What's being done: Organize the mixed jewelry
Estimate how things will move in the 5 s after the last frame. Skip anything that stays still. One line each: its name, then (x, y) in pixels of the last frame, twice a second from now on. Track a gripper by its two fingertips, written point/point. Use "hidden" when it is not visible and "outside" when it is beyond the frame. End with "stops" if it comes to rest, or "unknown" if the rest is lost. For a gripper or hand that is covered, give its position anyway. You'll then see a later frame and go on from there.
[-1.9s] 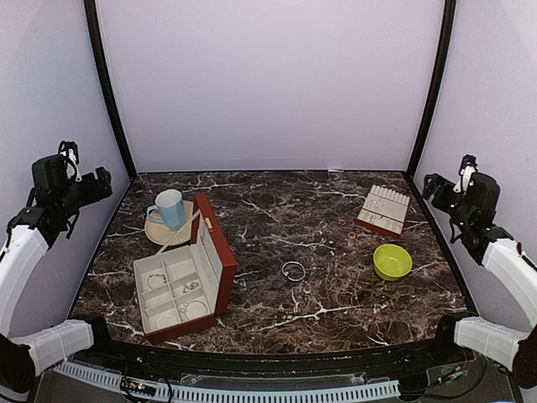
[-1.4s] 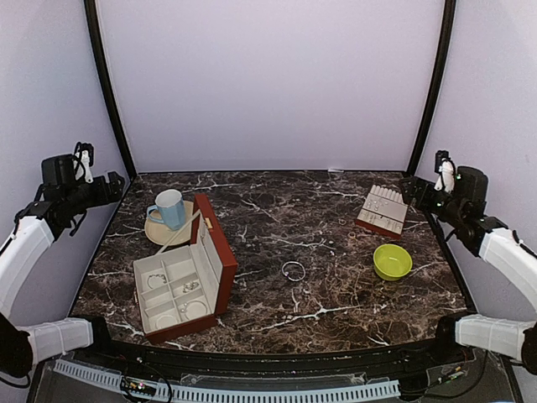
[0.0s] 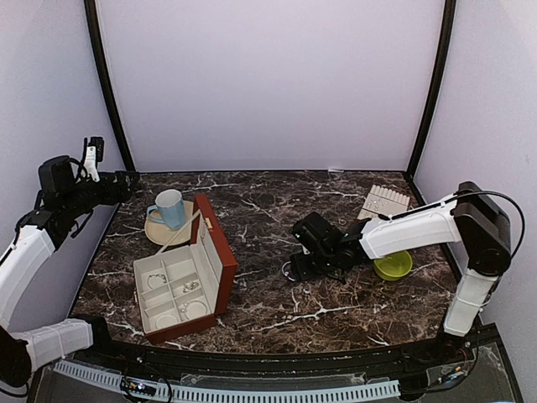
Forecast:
silver bangle bracelet: (293, 270) (293, 270) (293, 270) (293, 270) (293, 270) (296, 270) (308, 265) (320, 260) stops
robot's right gripper: (293, 269)/(312, 264) (301, 271)/(321, 266) (310, 270)/(330, 264) (295, 265)/(316, 259) (299, 268)/(320, 262) (302, 269)/(323, 262) (324, 252)/(344, 245) (313, 246)/(335, 246) (318, 262)/(334, 263) (324, 267)/(338, 269) (324, 256)/(338, 261)

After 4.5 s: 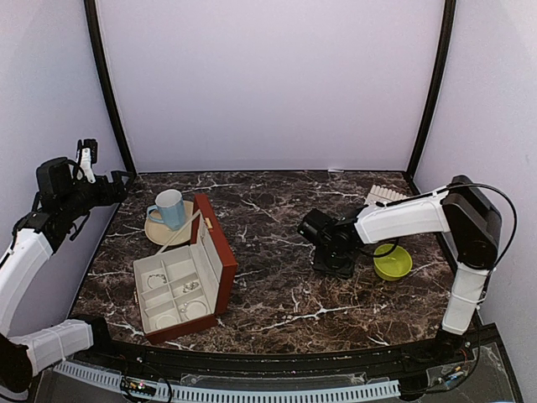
silver bangle bracelet: (321, 259) (320, 258) (319, 257) (319, 257) (319, 257) (316, 258) (318, 255) (318, 254) (319, 255) (316, 252) (313, 249)
robot's right gripper: (324, 267)/(338, 269) (324, 256)/(338, 261) (324, 256)/(337, 261) (321, 257)/(333, 261) (320, 258)/(329, 262) (323, 258)/(328, 259) (328, 251)/(330, 251) (326, 253)/(333, 253) (326, 256)/(331, 257) (326, 253)/(326, 254) (320, 246)/(321, 245)

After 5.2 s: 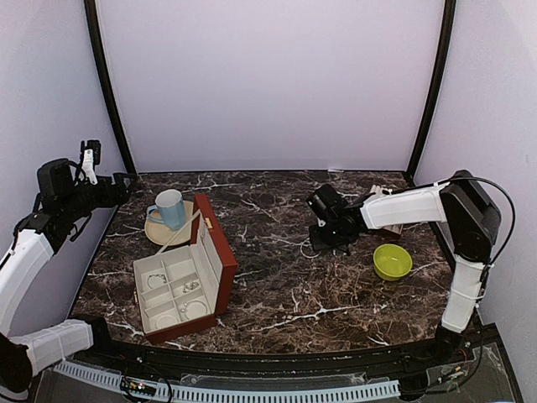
silver bangle bracelet: (312, 248) (319, 233) (319, 237) (317, 233) (318, 233) (321, 233) (328, 234) (332, 239) (329, 242) (314, 235) (295, 230)
red-brown jewelry box with cream lining: (186, 274) (186, 274) (186, 274) (186, 274) (189, 273) (196, 270) (219, 253) (231, 231) (235, 220) stops
robot's left gripper: (112, 179)/(137, 177) (166, 197)/(184, 207) (204, 262)/(212, 284) (216, 271)/(222, 284) (223, 275)/(225, 280) (231, 269)/(232, 271) (256, 232)/(257, 233) (274, 192)/(275, 193) (272, 177)/(284, 180) (256, 164)/(278, 170) (260, 202)/(270, 203)
robot's right gripper: (321, 241)/(322, 241) (330, 227)/(330, 227) (329, 230)/(330, 230) (328, 226)/(328, 226) (328, 227)/(328, 227) (330, 227)/(331, 227) (339, 227)/(340, 227) (345, 234)/(346, 234) (341, 239)/(341, 239) (324, 227)/(325, 227) (301, 224)/(302, 224)

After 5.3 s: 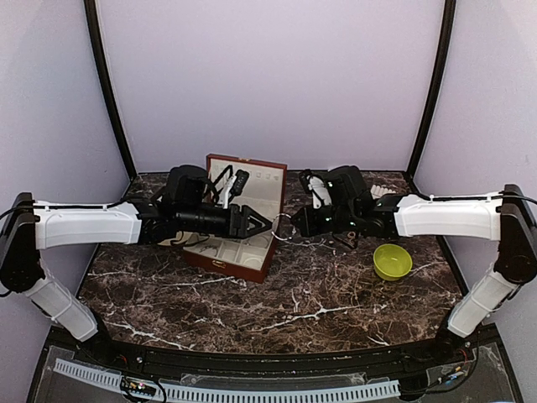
silver bangle bracelet: (284, 227) (282, 226) (280, 225) (256, 221) (227, 223) (213, 226) (216, 227) stops
robot's left gripper: (261, 226)/(270, 225) (265, 235)/(271, 233) (271, 226)/(273, 226) (255, 224)/(255, 224) (206, 216)/(207, 216) (209, 225)/(210, 224) (214, 228)/(215, 228) (208, 227)/(217, 226) (201, 220)/(217, 220) (187, 184)/(207, 184) (153, 163)/(176, 163)
robot's right gripper: (292, 220)/(292, 220) (289, 216)/(289, 216) (288, 219)/(288, 219) (287, 217)/(302, 214) (307, 216)/(323, 214) (321, 220)/(336, 219) (320, 222)/(336, 221) (319, 223)/(335, 223) (322, 222)/(338, 221) (345, 216)/(365, 216) (387, 205)/(407, 211)

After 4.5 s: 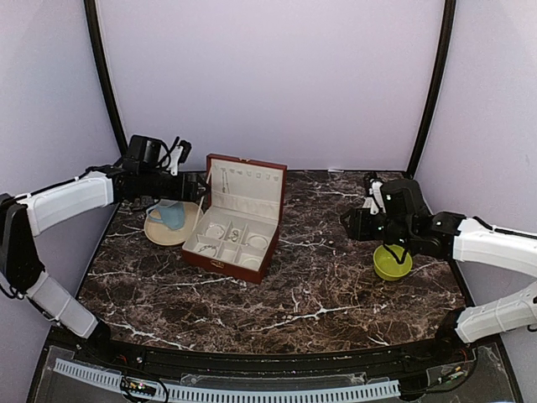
cream ring and earring tray: (383, 212) (383, 212) (383, 212) (383, 212) (383, 212) (383, 213) (377, 200) (352, 215) (328, 256) (315, 283) (306, 291)
robot's left gripper: (189, 188)/(209, 189) (154, 162)/(176, 163) (153, 177)/(177, 179) (156, 184)/(180, 187) (156, 184)/(180, 188) (156, 184)/(180, 188) (155, 183)/(179, 186) (154, 183)/(178, 186) (155, 184)/(178, 187) stops
robot's right gripper: (342, 217)/(361, 217) (385, 204)/(406, 210) (402, 224)/(415, 229) (398, 220)/(407, 223) (400, 229)/(405, 230) (403, 229)/(404, 229) (407, 211)/(408, 212) (377, 225)/(379, 225) (358, 275)/(359, 275) (350, 300)/(351, 300) (339, 304)/(341, 304)

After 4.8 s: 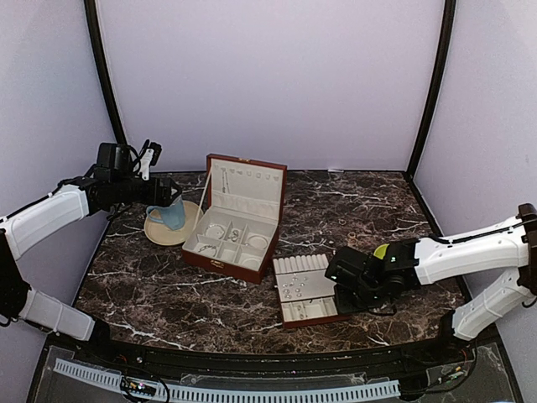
robot's right gripper: (343, 303)/(344, 303) (325, 308)/(338, 306) (321, 290)/(345, 288) (316, 274)/(342, 275) (311, 283)/(334, 283) (310, 279)/(333, 277) (331, 239)/(349, 238) (320, 232)/(332, 230) (306, 237)/(314, 234) (305, 242)/(313, 239) (306, 240)/(309, 239)

